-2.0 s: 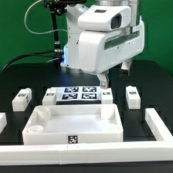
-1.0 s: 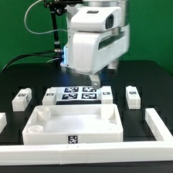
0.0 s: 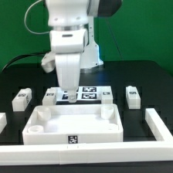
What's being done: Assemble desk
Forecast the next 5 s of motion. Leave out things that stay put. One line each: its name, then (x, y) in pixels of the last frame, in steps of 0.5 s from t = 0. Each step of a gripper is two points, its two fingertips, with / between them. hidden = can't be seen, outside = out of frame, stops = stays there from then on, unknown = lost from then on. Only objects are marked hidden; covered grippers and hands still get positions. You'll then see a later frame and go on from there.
white square tabletop: (74, 125) (74, 125) (74, 125) (72, 126) (72, 126) (75, 130) (107, 130) stops
gripper: (71, 102)/(73, 91) (75, 117)/(77, 105) (75, 114)/(76, 109) (75, 112)/(76, 111) (75, 112)/(75, 111) (85, 116)/(85, 115) (104, 116)/(104, 115) (104, 119)/(103, 112) (104, 122)/(102, 110) (103, 121)/(102, 108) (108, 105)/(117, 94)

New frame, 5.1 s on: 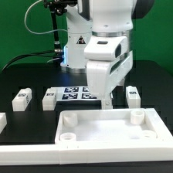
white table leg: (133, 97) (133, 97) (133, 97) (133, 97) (133, 97) (133, 97) (133, 97) (134, 97) (135, 97) (136, 95) (137, 86)
gripper: (112, 104)/(121, 93) (112, 102)/(131, 94) (116, 100)/(142, 95) (124, 96)/(150, 92) (122, 96)/(146, 93) (123, 97)/(148, 94) (124, 102)/(148, 99) (129, 103)/(146, 101) (132, 102)/(142, 101) (132, 91)/(143, 90) (133, 82)/(145, 81)

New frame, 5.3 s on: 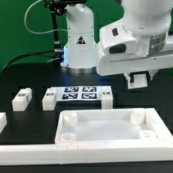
white square tabletop: (107, 130) (107, 130) (107, 130) (107, 130) (107, 130) (107, 130) (107, 130) (106, 130) (105, 130) (104, 130) (103, 130)
white table leg: (137, 80) (137, 65) (137, 77) (142, 81) (152, 88) (150, 98) (152, 106) (152, 108) (151, 108) (150, 108) (150, 108)
gripper: (133, 77)/(146, 76) (132, 59)/(146, 56) (131, 60)/(146, 57) (135, 59)/(150, 57) (143, 68)/(159, 66) (143, 80)/(157, 78) (146, 87)/(161, 85) (147, 87)/(161, 85) (142, 89)/(156, 87) (136, 90)/(162, 87) (133, 90)/(165, 86)

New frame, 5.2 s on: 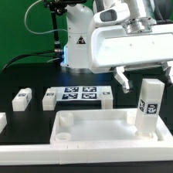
white square tabletop: (102, 131) (102, 131) (102, 131) (104, 130) (107, 129) stops
gripper: (133, 90)/(165, 86) (136, 95)/(169, 89) (135, 96)/(167, 88) (136, 93)/(158, 88) (140, 92)/(155, 90) (144, 91)/(157, 93) (143, 90)/(160, 94) (134, 93)/(168, 92) (133, 95)/(166, 90) (141, 94)/(157, 92) (143, 93)/(156, 95)

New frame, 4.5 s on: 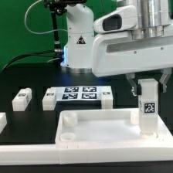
gripper: (141, 94)/(157, 92) (143, 93)/(156, 95) (144, 92)/(155, 96) (134, 94)/(168, 95) (133, 95)/(168, 92) (141, 94)/(160, 93) (142, 93)/(156, 95) (147, 93)/(154, 96) (137, 92)/(165, 97) (133, 94)/(168, 95) (136, 95)/(162, 95)

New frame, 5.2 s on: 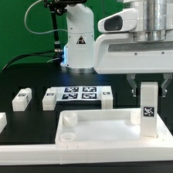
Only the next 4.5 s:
gripper: (141, 95)/(157, 95) (143, 94)/(157, 96) (150, 94)/(156, 98) (137, 94)/(167, 97) (134, 96)/(169, 95) (140, 96)/(161, 95) (142, 95)/(155, 97) (147, 94)/(152, 98) (139, 96)/(165, 101) (133, 98)/(168, 99)

